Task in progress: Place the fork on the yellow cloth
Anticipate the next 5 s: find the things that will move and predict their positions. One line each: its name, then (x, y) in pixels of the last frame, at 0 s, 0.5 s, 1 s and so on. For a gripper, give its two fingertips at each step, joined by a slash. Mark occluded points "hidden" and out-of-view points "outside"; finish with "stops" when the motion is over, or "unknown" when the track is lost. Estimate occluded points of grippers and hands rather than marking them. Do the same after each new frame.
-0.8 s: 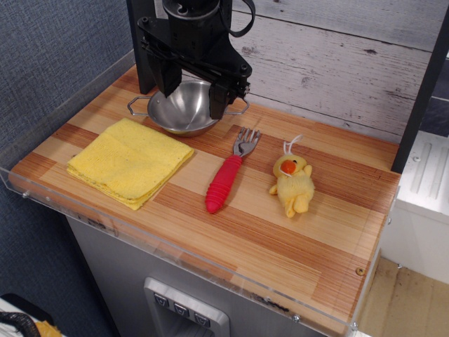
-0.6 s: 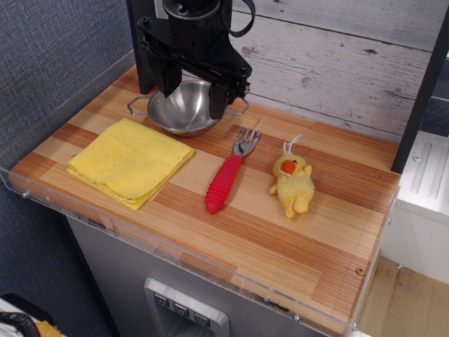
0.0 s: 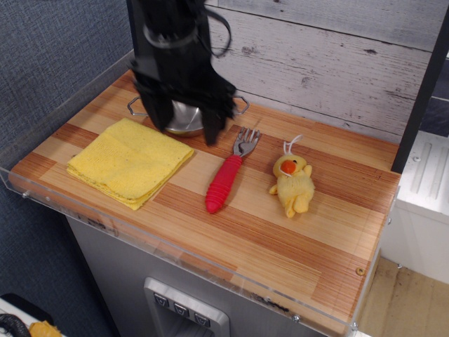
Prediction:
red-handled fork: (232, 170) (232, 170) (240, 174) (247, 179) (240, 171) (217, 147) (184, 114) (152, 91) (125, 119) (121, 151) (128, 167)
black robot gripper: (161, 128)/(212, 144) (182, 162)/(229, 176) (210, 177)/(250, 193) (231, 184)/(256, 197) (226, 174)/(247, 186) (203, 148)/(224, 161) (170, 115)/(192, 126) (138, 92)/(160, 103) (110, 120)/(133, 130) (106, 156)/(128, 164) (113, 173)/(138, 181)

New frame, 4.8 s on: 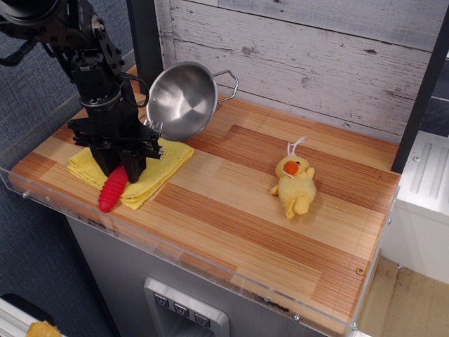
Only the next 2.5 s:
red-handled fork: (126, 167) (131, 167) (135, 168) (139, 168) stops
yellow cloth: (130, 163) (133, 163) (136, 163) stops
black robot gripper: (112, 174)/(133, 182) (115, 171)/(144, 180) (118, 168)/(154, 177) (126, 155)/(168, 166) (153, 103)/(194, 120) (174, 61)/(215, 83)

